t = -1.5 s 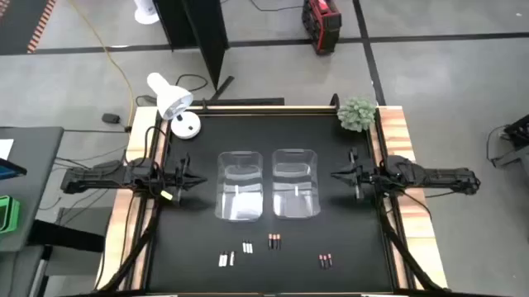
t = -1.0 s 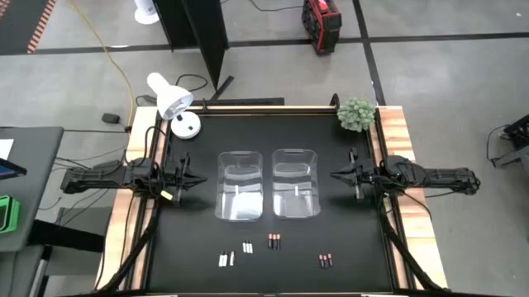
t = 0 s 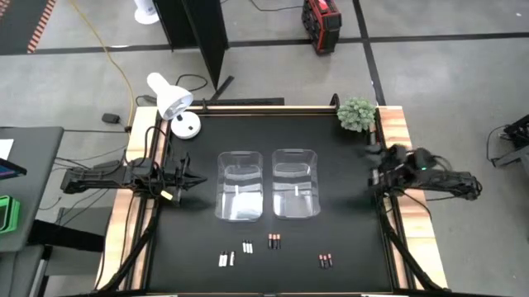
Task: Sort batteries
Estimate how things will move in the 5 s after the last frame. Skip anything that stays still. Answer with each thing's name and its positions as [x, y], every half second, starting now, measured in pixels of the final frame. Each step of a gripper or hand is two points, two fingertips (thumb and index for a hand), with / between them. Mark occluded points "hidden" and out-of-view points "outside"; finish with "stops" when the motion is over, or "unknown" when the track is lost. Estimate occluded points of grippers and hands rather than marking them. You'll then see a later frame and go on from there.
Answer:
right gripper: [368, 181]/[368, 183] [333, 178]/[333, 180] [298, 174]/[298, 177] [274, 195]/[276, 199] [270, 224]/[275, 231] [272, 238]/[281, 246] [276, 240]/[285, 246] stops

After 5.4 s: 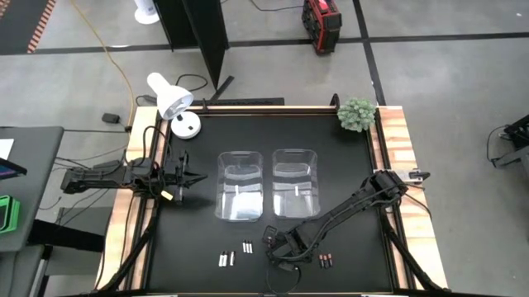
black and copper battery: hidden hidden hidden hidden hidden hidden hidden [239, 213] [239, 192] [238, 170] [238, 161]
right gripper: [276, 241]/[283, 243] [276, 241]/[283, 243] [276, 241]/[281, 243] [275, 241]/[280, 243] [270, 241]/[275, 243] [258, 233]/[262, 236] [245, 224]/[249, 228] [238, 211]/[240, 215] [237, 189]/[238, 194] [237, 168]/[237, 173] [236, 159]/[236, 164]

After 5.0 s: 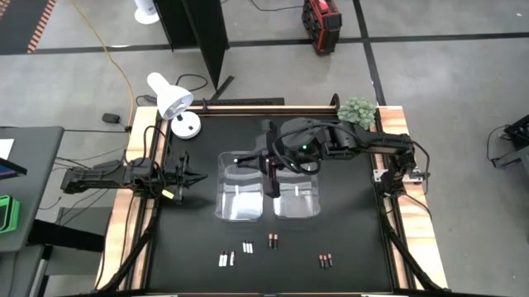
black and copper battery: [237, 161] [242, 169] [248, 178] hidden hidden hidden hidden hidden hidden [260, 272] hidden
right gripper: [236, 158]/[236, 163] [240, 166]/[241, 171] [246, 175]/[247, 180] [265, 186]/[266, 191] [279, 184]/[280, 189] [276, 177]/[277, 182] [279, 175]/[280, 181] [277, 197]/[280, 204] [274, 220]/[280, 228] [271, 243]/[279, 253] [261, 262]/[272, 270]
human hand: outside outside outside outside [513, 128]/[510, 134] [463, 90]/[453, 96] outside outside outside outside outside

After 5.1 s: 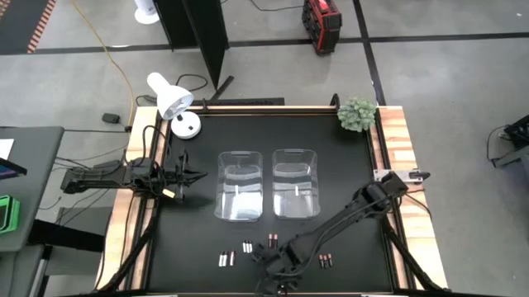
right gripper: [260, 266]/[270, 273] [258, 269]/[266, 275] [259, 271]/[264, 274] [264, 261]/[268, 264] [271, 232]/[274, 236] [277, 216]/[280, 220] [284, 207]/[285, 211] [287, 204]/[289, 208] [287, 206]/[289, 210] stops
human hand: outside outside outside [426, 11]/[417, 11] [421, 74]/[412, 76] [502, 211]/[504, 219] outside outside outside outside outside

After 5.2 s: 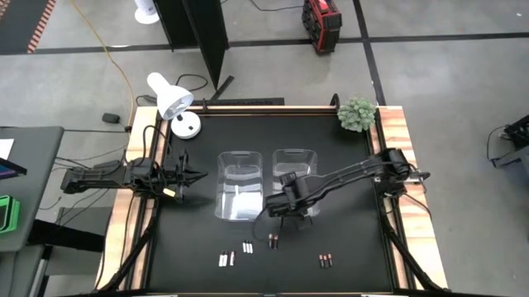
black and copper battery: [270, 241] [270, 241] [270, 241] hidden hidden hidden hidden hidden [244, 229] [237, 225] [236, 224]
right gripper: [287, 203]/[290, 213] [287, 212]/[292, 221] [278, 233]/[286, 241] [270, 238]/[280, 245] [267, 239]/[278, 244] [267, 239]/[277, 243] [266, 238]/[275, 242] [259, 233]/[267, 238] [247, 224]/[255, 229] stops

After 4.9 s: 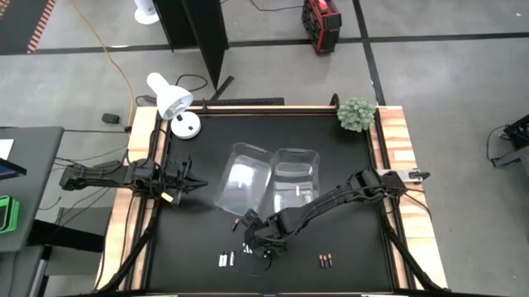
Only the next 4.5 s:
left gripper: [207, 182]/[207, 184] [207, 182]/[207, 184] [207, 182]/[207, 184] [207, 182]/[207, 184] [206, 189]/[206, 190] [209, 207]/[208, 209] [221, 226]/[219, 232] [226, 238]/[223, 251] [230, 236]/[228, 250] [236, 234]/[234, 248]
right gripper: [249, 225]/[255, 229] [250, 225]/[255, 229] [249, 227]/[255, 231] [248, 229]/[255, 233] [245, 228]/[255, 234] [252, 223]/[258, 234] [267, 208]/[266, 222] [281, 200]/[278, 211] [287, 189]/[281, 201] [288, 187]/[282, 199]

